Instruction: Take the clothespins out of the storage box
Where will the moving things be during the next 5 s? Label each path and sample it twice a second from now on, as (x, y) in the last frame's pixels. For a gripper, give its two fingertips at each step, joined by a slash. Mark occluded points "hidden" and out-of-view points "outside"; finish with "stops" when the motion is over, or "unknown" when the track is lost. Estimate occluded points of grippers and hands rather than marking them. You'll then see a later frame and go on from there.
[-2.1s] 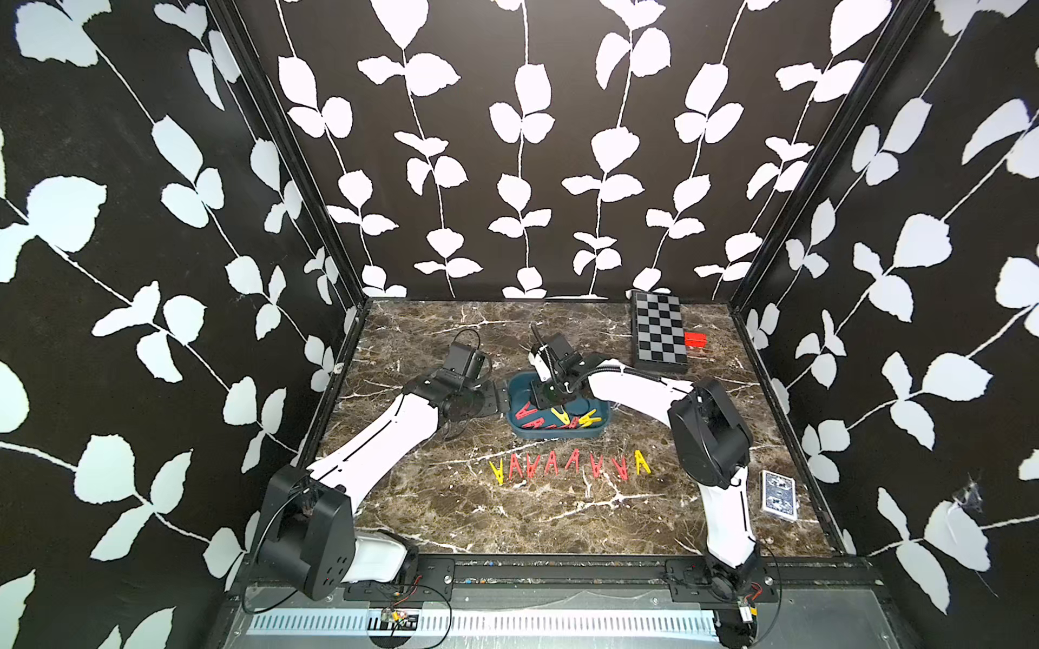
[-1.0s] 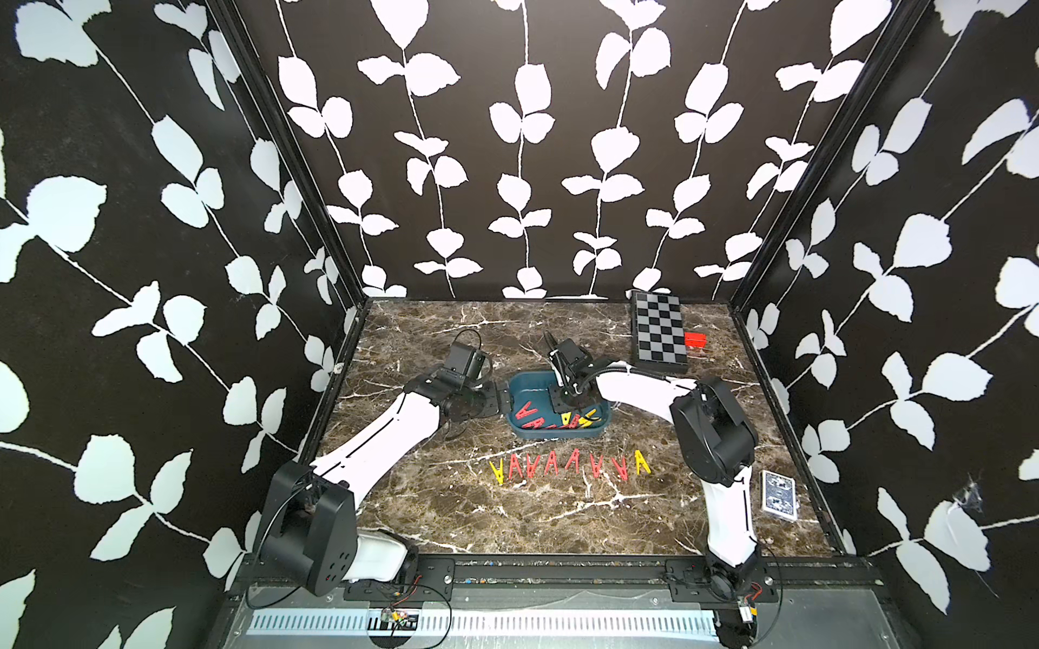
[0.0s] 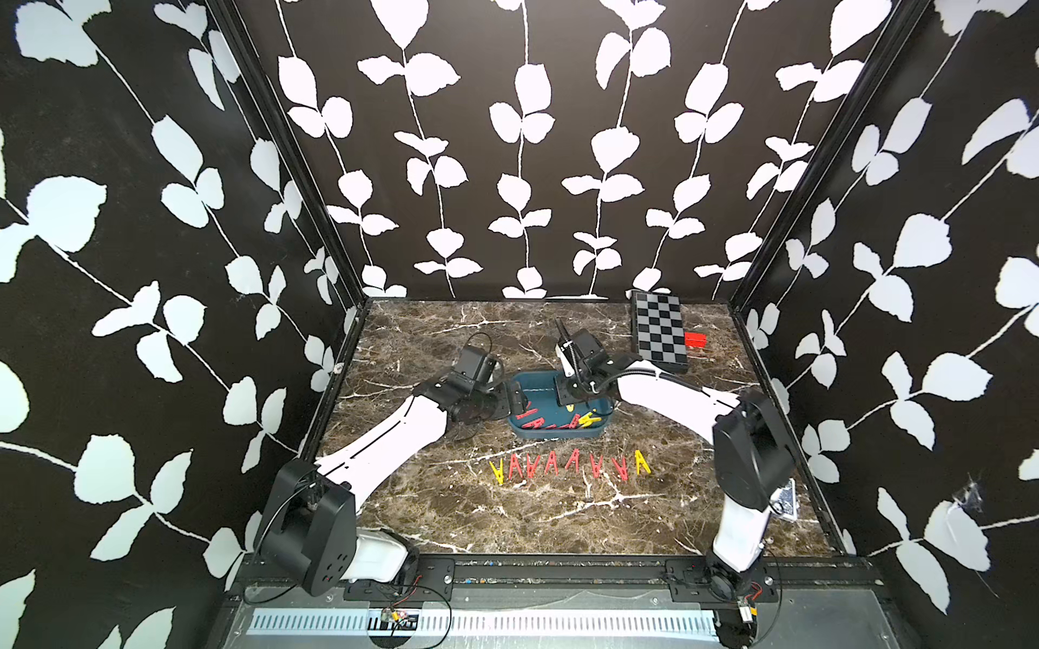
yellow clothespin: (570, 406) (594, 432) (623, 469) (641, 495) stops
left gripper: (524, 409)/(521, 389) (536, 414)/(534, 395) (545, 416)/(543, 401) (547, 417)/(545, 404) (547, 417)/(545, 404) (538, 415)/(540, 399) (528, 412)/(535, 397) (525, 408)/(537, 403) stops
right gripper: (563, 404)/(573, 402) (589, 430)/(599, 429) (618, 467)/(627, 467) (635, 493)/(644, 493) (636, 498)/(650, 498) (620, 475)/(628, 461) (601, 445)/(600, 419) (588, 429)/(587, 409) (578, 417)/(576, 401) stops

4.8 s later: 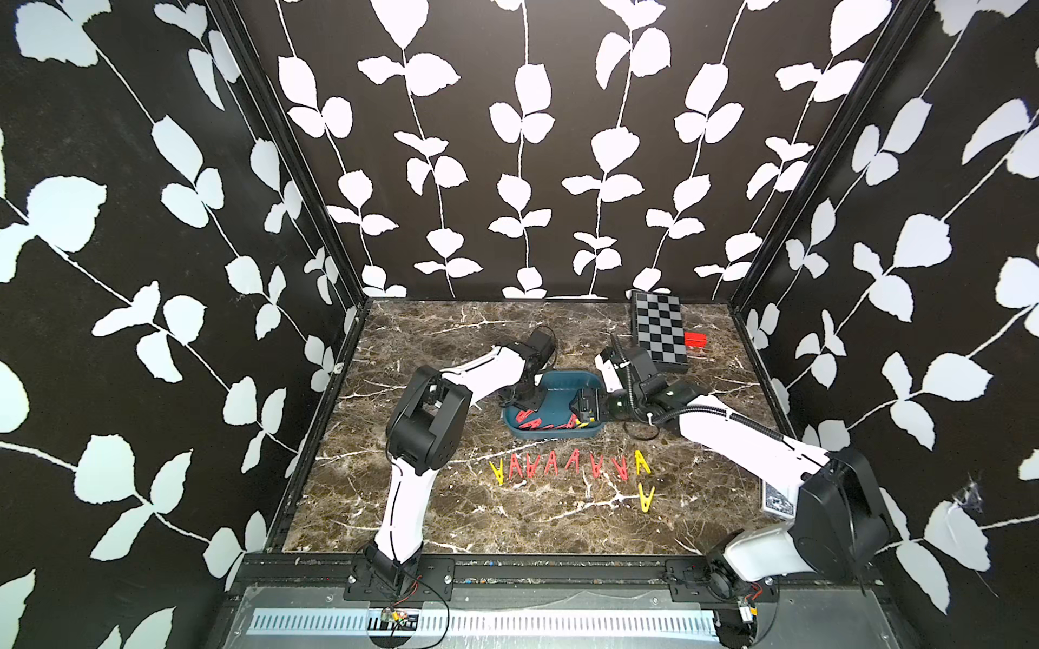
red clothespin: (524, 414) (523, 409) (513, 437) (504, 478) (498, 501) stops
left gripper: (523, 410)/(531, 412) (519, 405)/(528, 406) (510, 433)/(518, 433) (501, 474)/(509, 474) (495, 500)/(503, 500) (495, 503)/(505, 503) (494, 479)/(511, 477) (508, 430)/(526, 427) (503, 414)/(518, 410) (507, 409)/(520, 406) (510, 405)/(520, 400)
right gripper: (576, 417)/(575, 402) (572, 415)/(570, 402) (567, 415)/(566, 402) (561, 418)/(560, 405) (557, 420)/(555, 407) (555, 420)/(554, 407) (557, 420)/(555, 407) (558, 419)/(557, 406) (562, 415)/(560, 402) (567, 413)/(565, 399) (575, 405)/(571, 390)

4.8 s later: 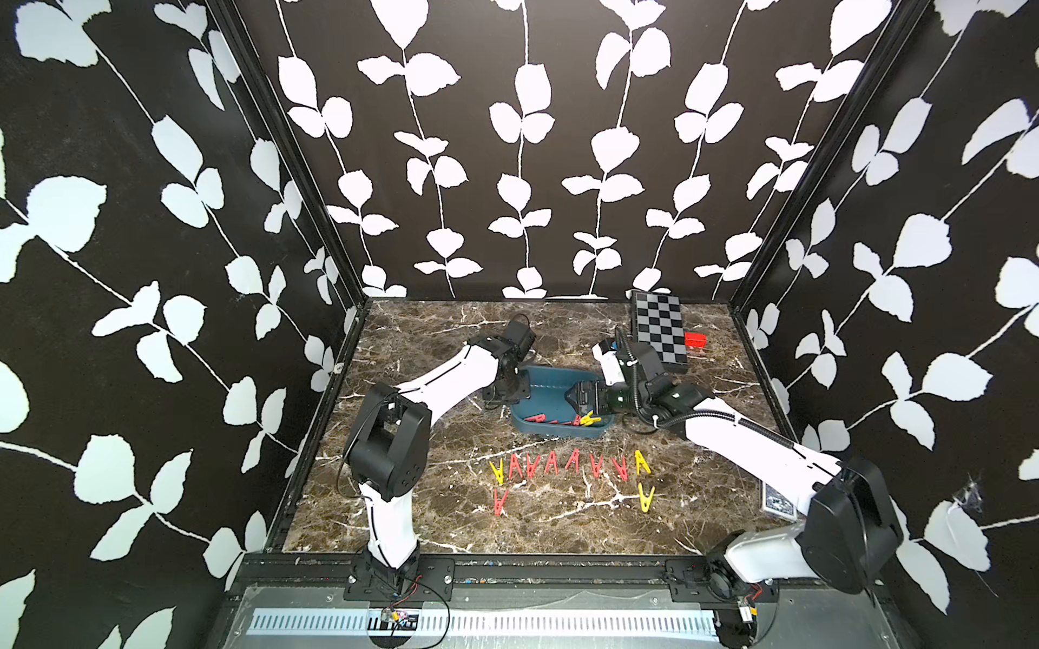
yellow clothespin: (588, 417) (578, 389) (571, 379) (565, 384) (566, 388) hidden hidden hidden hidden hidden hidden
yellow clothespin: (591, 420) (580, 390) (572, 379) (567, 383) (567, 387) hidden hidden hidden hidden hidden hidden
red clothespin: (576, 422) (564, 399) (555, 386) stops
red clothespin: (536, 419) (532, 402) (530, 394) stops
red clothespin: (557, 423) (549, 405) (543, 394) stops
left gripper: (510, 404)/(521, 401) (510, 406)/(519, 400) (510, 406)/(518, 398) (508, 400)/(517, 394) (508, 398)/(517, 393) (508, 398)/(519, 393) (515, 385)/(522, 371) (518, 384)/(520, 367) (517, 387)/(517, 368) (517, 390)/(517, 372) (523, 394)/(523, 375)

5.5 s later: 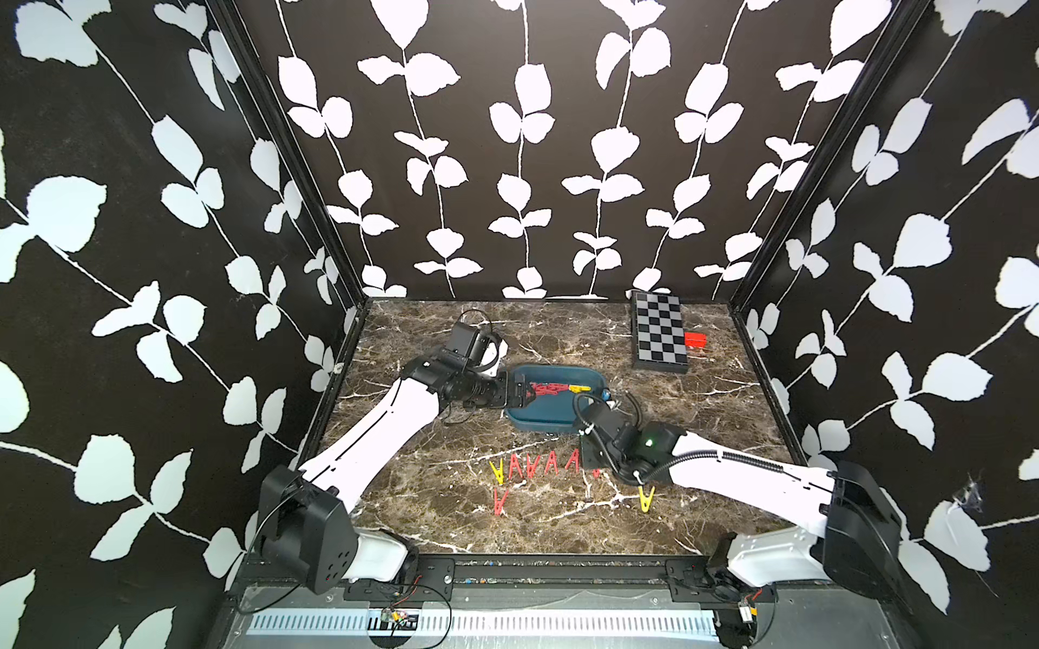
left gripper: (531, 404)/(531, 388) (528, 420)/(528, 406) (529, 420)/(529, 407) (530, 421)/(530, 408) (531, 422)/(531, 409) (531, 422)/(531, 409) (531, 421)/(531, 408) (539, 415)/(538, 400) (557, 408)/(563, 395) (576, 398)/(593, 391) (573, 396)/(587, 393)
right gripper: (584, 466)/(583, 454) (591, 498)/(594, 488) (601, 508)/(606, 498) (607, 510)/(612, 501) (612, 508)/(618, 500) (613, 508)/(621, 499) (609, 504)/(619, 491) (614, 488)/(621, 467) (625, 468)/(629, 442) (636, 454)/(638, 427) (635, 454)/(637, 426)

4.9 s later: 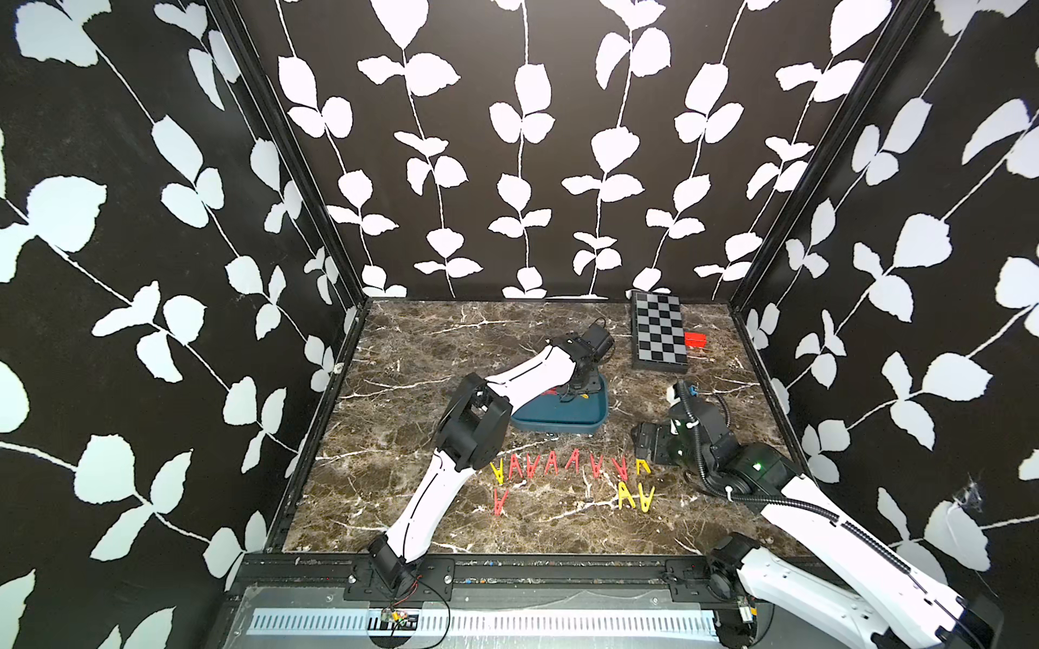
left gripper: (573, 396)/(588, 393) (571, 398)/(585, 395) (569, 399)/(582, 397) (568, 399)/(580, 398) (567, 401)/(579, 400) (569, 405)/(581, 404) (578, 439)/(589, 438) (590, 490)/(600, 488) (596, 510)/(606, 508) stops
right gripper: (635, 454)/(636, 427) (635, 452)/(638, 424) (636, 452)/(639, 425) (636, 454)/(640, 426) (635, 454)/(639, 427) (633, 456)/(636, 428) (633, 465)/(635, 437) (637, 475)/(638, 448) (641, 484)/(642, 456) stops

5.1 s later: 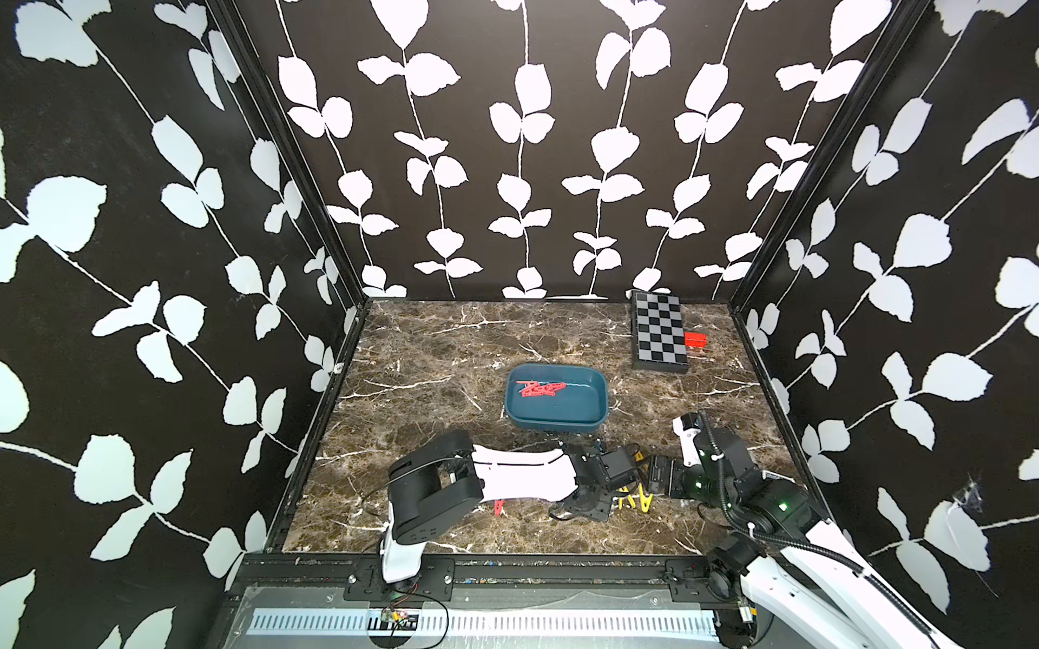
left gripper: (593, 514)/(609, 514) (580, 472)/(596, 471) (550, 430)/(552, 402) (518, 423)/(518, 394) (510, 428)/(508, 397) (507, 428)/(505, 398) (507, 431)/(505, 400) (503, 433)/(502, 402) (505, 438)/(503, 407) (501, 446)/(501, 413) (497, 452)/(496, 418)
right gripper: (640, 485)/(641, 458) (622, 459)/(623, 432) (586, 414)/(586, 391) (549, 393)/(549, 370) (545, 389)/(550, 374) (552, 394)/(558, 383) (554, 397)/(559, 388) (554, 398)/(558, 389) (562, 391)/(567, 385) (566, 445)/(572, 440) (560, 500)/(568, 496)

